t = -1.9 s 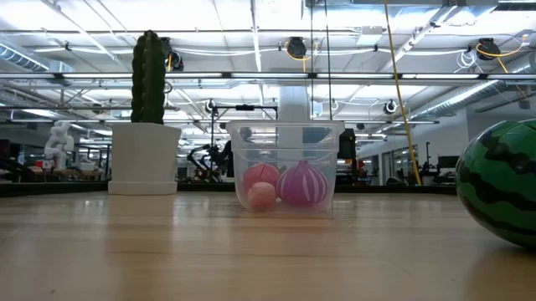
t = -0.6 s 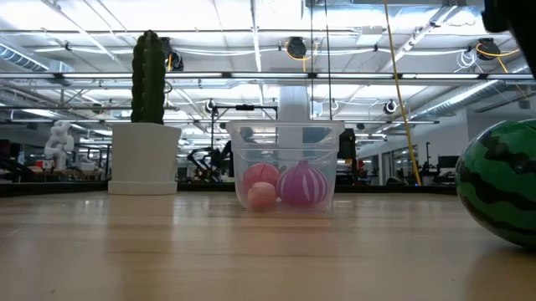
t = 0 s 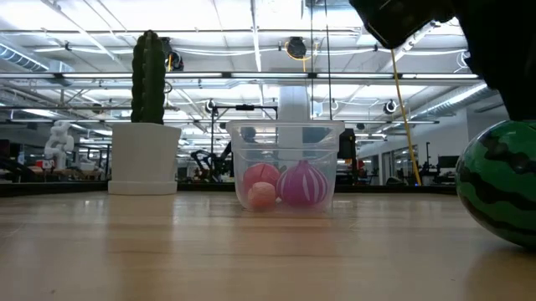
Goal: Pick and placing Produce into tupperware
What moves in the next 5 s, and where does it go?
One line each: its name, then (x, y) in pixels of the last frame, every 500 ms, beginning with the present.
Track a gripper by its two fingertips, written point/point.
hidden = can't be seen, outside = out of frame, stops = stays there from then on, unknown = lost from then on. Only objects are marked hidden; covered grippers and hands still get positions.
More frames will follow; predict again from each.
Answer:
robot's right gripper: (491, 86)/(529, 131) (481, 120)/(522, 151) (483, 148)/(525, 173) (469, 150)/(512, 174) (528, 223)/outside (503, 214)/(514, 220) (509, 239)/(527, 239) outside (527, 255)/outside (515, 253)/(534, 252) (519, 253)/(531, 252)

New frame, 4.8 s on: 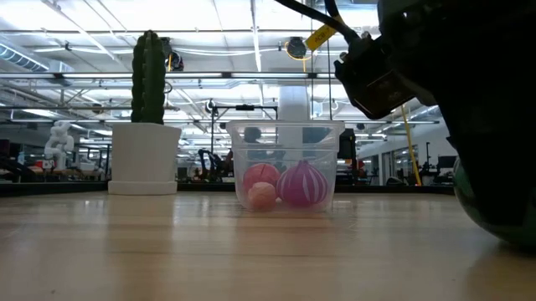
green striped toy watermelon: (522, 185) (524, 184) (524, 184) (524, 184) (526, 184) (530, 183) (523, 167) (499, 133) (454, 79) (410, 25) (357, 11)
robot's right gripper: (517, 253)/(532, 252) (520, 254)/(532, 252) (519, 253)/(532, 252) (531, 254)/outside (527, 253)/outside (521, 251)/(533, 251) (493, 216)/(510, 226) (457, 148)/(482, 179) (416, 11)/(448, 82) outside/(388, 58) outside/(320, 44)

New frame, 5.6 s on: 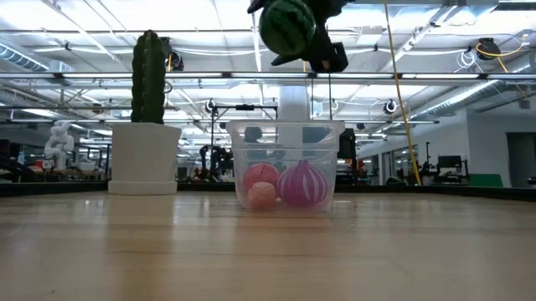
green striped toy watermelon: (287, 26) (296, 19) (283, 27) (279, 63) (276, 95) (278, 108) (281, 121) (279, 129) stops
robot's right gripper: (250, 12)/(273, 59) (265, 8)/(281, 49) (255, 22)/(270, 54) (259, 77)/(270, 100) (254, 104)/(267, 123) (261, 132)/(275, 146) (259, 132)/(273, 146) (252, 136)/(270, 150) stops

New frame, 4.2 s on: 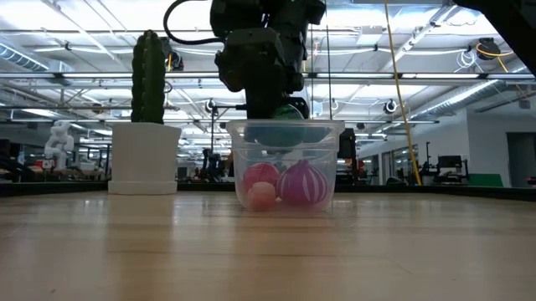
green striped toy watermelon: (280, 129) (281, 129) (283, 129) (287, 134) (300, 155) stops
robot's left gripper: outside outside outside outside outside outside outside outside outside (152, 54)/(181, 37) (174, 70)/(196, 62)
robot's right gripper: (256, 135)/(272, 151) (255, 135)/(272, 151) (257, 135)/(274, 151) (261, 136)/(276, 151) (258, 131)/(278, 153) (251, 100)/(274, 132) (322, 5)/(330, 40) outside outside outside outside

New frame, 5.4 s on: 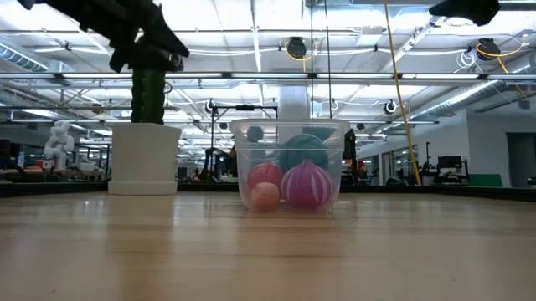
robot's left gripper: (182, 68)/(192, 54) (164, 81)/(176, 69) (127, 61)/(137, 47) (123, 77)/(133, 63) (131, 86)/(142, 73) (124, 70)/(134, 56) (120, 90)/(131, 77) (118, 101)/(130, 89) (122, 103)/(133, 90) (122, 103)/(134, 90) (113, 111)/(127, 101)
robot's right gripper: outside/(429, 8) outside/(435, 20) outside/(438, 25) (434, 29)/(432, 59) (428, 52)/(429, 79) (420, 56)/(429, 77) (425, 58)/(440, 74) (435, 60)/(453, 72) (428, 55)/(445, 67) (429, 66)/(453, 71) (434, 81)/(465, 80)

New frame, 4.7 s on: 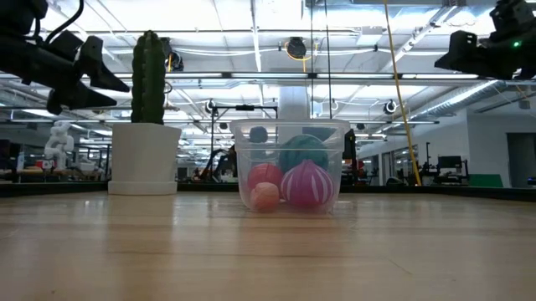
robot's left gripper: (120, 104)/(132, 92) (111, 112)/(126, 102) (126, 104)/(135, 91) (119, 106)/(131, 94) (119, 111)/(130, 99) stops
robot's right gripper: (433, 70)/(460, 73) (429, 86)/(459, 86) (401, 80)/(419, 86) (392, 95)/(409, 101) (392, 92)/(410, 100) (393, 86)/(409, 95) (401, 57)/(412, 73) stops

